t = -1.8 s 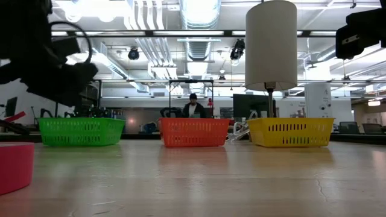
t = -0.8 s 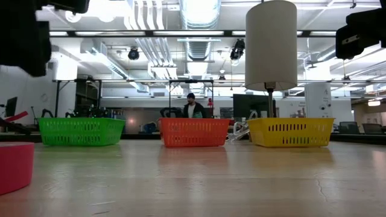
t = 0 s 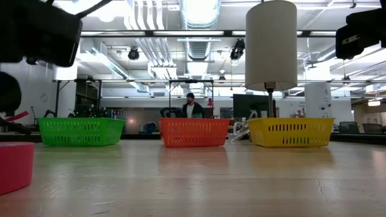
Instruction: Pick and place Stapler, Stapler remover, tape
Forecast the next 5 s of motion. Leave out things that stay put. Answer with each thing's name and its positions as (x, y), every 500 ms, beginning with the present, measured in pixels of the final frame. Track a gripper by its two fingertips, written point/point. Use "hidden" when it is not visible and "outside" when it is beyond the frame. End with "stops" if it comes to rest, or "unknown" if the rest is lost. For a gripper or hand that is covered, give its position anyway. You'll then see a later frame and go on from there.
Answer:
red tape roll: (11, 168) (11, 168) (85, 130) (158, 93) (176, 96) (177, 107) (177, 116) (177, 123) (177, 129) stops
robot's left gripper: outside outside (90, 127)/(92, 125) (158, 89)/(162, 88) (168, 96)/(171, 95) (168, 106)/(171, 105) (167, 114)/(171, 113) (166, 114)/(170, 114) (165, 114)/(172, 113) (168, 106)/(178, 103) (156, 91)/(163, 79)

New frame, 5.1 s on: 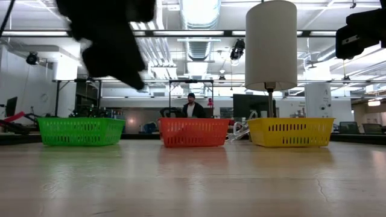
green tape roll: hidden hidden hidden hidden hidden hidden (29, 115) (116, 91) (164, 96) (174, 105) (176, 116)
robot's left gripper: (140, 85)/(141, 69) outside outside outside outside outside outside (112, 86)/(114, 83) (151, 91)/(155, 89) (162, 100)/(165, 99) (163, 109)/(169, 107)

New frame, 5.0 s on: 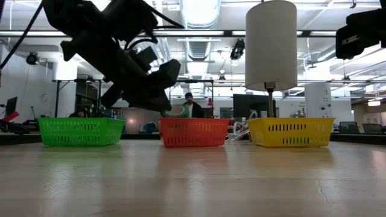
robot's left gripper: (163, 109)/(169, 107) (168, 105)/(179, 101) (181, 96)/(182, 96) (171, 75)/(172, 74) (152, 52)/(152, 50) (112, 53)/(111, 51) (102, 33)/(101, 31) (93, 13)/(91, 11) (84, 25)/(81, 22) (77, 28)/(74, 26) (88, 52)/(86, 51)
robot's right gripper: (350, 20)/(350, 20) (350, 20)/(350, 20) (350, 20)/(350, 20) (350, 20)/(350, 20) (350, 25)/(350, 25) (345, 26)/(345, 26) (339, 30)/(339, 30) (328, 36)/(328, 36) (315, 58)/(315, 58) stops

